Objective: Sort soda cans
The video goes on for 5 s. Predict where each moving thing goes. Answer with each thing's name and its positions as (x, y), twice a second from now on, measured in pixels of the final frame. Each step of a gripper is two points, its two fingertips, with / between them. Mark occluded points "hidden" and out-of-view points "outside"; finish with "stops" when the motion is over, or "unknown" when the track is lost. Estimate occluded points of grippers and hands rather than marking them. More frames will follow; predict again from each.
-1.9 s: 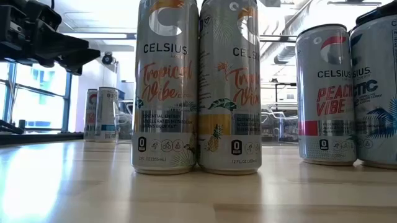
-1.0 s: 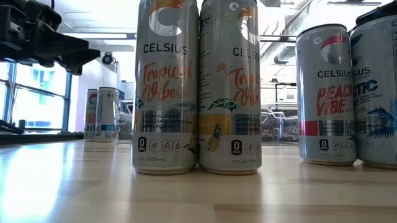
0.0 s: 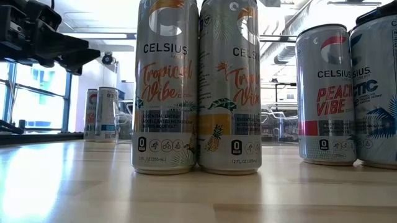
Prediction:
robot's left gripper: (99, 53)/(89, 46) (100, 31)/(91, 26) (94, 5)/outside (93, 3)/outside (97, 13)/outside (97, 11)/outside (96, 9)/outside (96, 9)/outside (96, 10)/outside (98, 16)/(88, 2) (98, 16)/(88, 2)
robot's right gripper: (323, 60)/(322, 60) (323, 60)/(322, 60) outside outside outside/(290, 4) outside/(283, 23) (304, 25)/(290, 50) (313, 34)/(298, 53) (316, 21)/(301, 46) (320, 28)/(300, 51) (324, 22)/(304, 50)

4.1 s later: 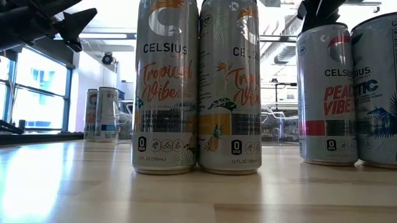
Celsius Peach Vibe can: (326, 94) (326, 94) (325, 95) (324, 95) (321, 94) (317, 94) (298, 81) (275, 63) (277, 84) (285, 96) (289, 96)
robot's left gripper: (96, 10)/outside (98, 16)/(88, 2) (98, 15)/(88, 2) (98, 15)/(88, 2) (98, 15)/(88, 2) (98, 15)/(88, 2) (98, 15)/(88, 2) (98, 15)/(88, 2) (98, 16)/(88, 2) (98, 16)/(88, 2) (99, 19)/(89, 5)
robot's right gripper: (320, 20)/(302, 46) (323, 30)/(301, 52) (321, 24)/(303, 51) (315, 28)/(298, 53) (321, 35)/(298, 58) (320, 58)/(298, 69) outside/(274, 3) (268, 42)/(270, 41) (271, 70)/(275, 71) (278, 80)/(280, 82) (282, 79)/(283, 83)

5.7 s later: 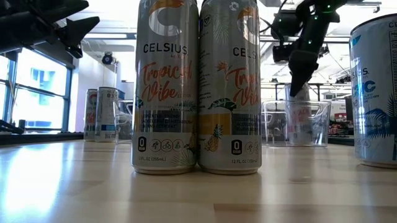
Celsius Peach Vibe can: (299, 114) (305, 104) (312, 113) stops
robot's left gripper: (99, 19)/(89, 5) (99, 19)/(89, 5) (99, 19)/(89, 5) (99, 19)/(89, 5) (99, 19)/(89, 5) (93, 1)/outside outside (144, 3)/outside (125, 25)/(132, 21) (91, 64)/(98, 66) (67, 87)/(60, 89)
robot's right gripper: (292, 95)/(293, 96) (299, 86)/(300, 88) (303, 95)/(304, 96) (301, 82)/(302, 84) (319, 17)/(310, 34) outside outside outside outside outside outside

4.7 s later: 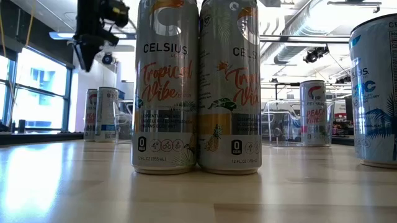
Celsius Peach Vibe can: (94, 115) (94, 115) (94, 115) (94, 115) (94, 115) (94, 115) (95, 115) (105, 83) (118, 43) hidden hidden
robot's left gripper: (83, 70)/(86, 73) (58, 94)/(46, 96) (75, 83)/(69, 84) (98, 73)/(97, 74) (102, 82)/(100, 83) (95, 96)/(92, 96) (95, 106)/(94, 106) (92, 88)/(92, 89) (106, 37)/(108, 37) (159, 11)/outside (183, 57)/(175, 49)

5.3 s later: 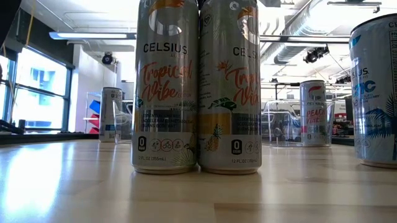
robot's left gripper: (190, 66)/(186, 62) (200, 90)/(199, 87) (206, 93)/(205, 89) (212, 92)/(214, 87) (207, 94)/(208, 87) (204, 93)/(205, 87) (211, 92)/(212, 85) (213, 93)/(216, 82) (217, 93)/(220, 83) (218, 93)/(222, 81) (220, 52)/(221, 38)

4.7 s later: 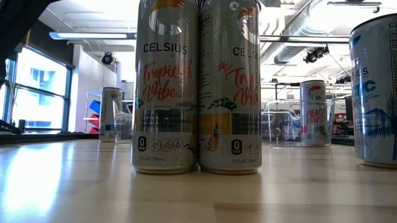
Celsius Peach Vibe can: hidden hidden hidden hidden hidden hidden hidden hidden (260, 56) (277, 86) (288, 108)
robot's left gripper: (219, 84)/(221, 71) (209, 42)/(210, 28) (188, 17)/outside (186, 34)/(191, 14) (190, 42)/(197, 21) (190, 42)/(197, 22) (190, 42)/(197, 22) (189, 46)/(196, 26) stops
robot's right gripper: outside outside outside (212, 30)/(217, 41) (211, 65)/(220, 73) (206, 57)/(214, 67) (210, 68)/(218, 77) (213, 63)/(220, 70) (271, 28)/(280, 31) (274, 68)/(282, 70) (274, 87)/(283, 89)

